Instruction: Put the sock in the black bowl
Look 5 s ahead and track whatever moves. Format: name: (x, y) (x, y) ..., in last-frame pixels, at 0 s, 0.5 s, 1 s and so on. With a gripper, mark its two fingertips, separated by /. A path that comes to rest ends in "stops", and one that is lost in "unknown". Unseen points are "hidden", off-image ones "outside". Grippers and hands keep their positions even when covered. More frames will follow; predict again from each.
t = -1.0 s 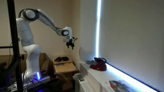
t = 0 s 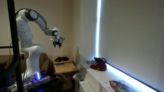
dark sock: (58, 60) (58, 60) (58, 60) (58, 60) (58, 60) (58, 60) (58, 60) (58, 60) (58, 59) (59, 57) (60, 53)
gripper: (60, 48)/(55, 47) (54, 54)/(49, 53) (55, 56)/(51, 56) (56, 57)/(52, 56) (58, 59)/(54, 58) (58, 60)/(55, 59) (59, 61)/(56, 60) (58, 61)/(57, 61) (58, 60)/(57, 60) (60, 55)/(60, 55) (60, 48)/(60, 48)

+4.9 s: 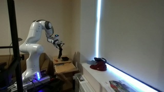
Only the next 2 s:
dark sock: (60, 53) (62, 53) (66, 55) (65, 56) (65, 58)
gripper: (60, 49)/(60, 49) (62, 48)/(62, 48) (65, 51)/(65, 50) (65, 53)/(64, 53) (63, 57)/(62, 57)

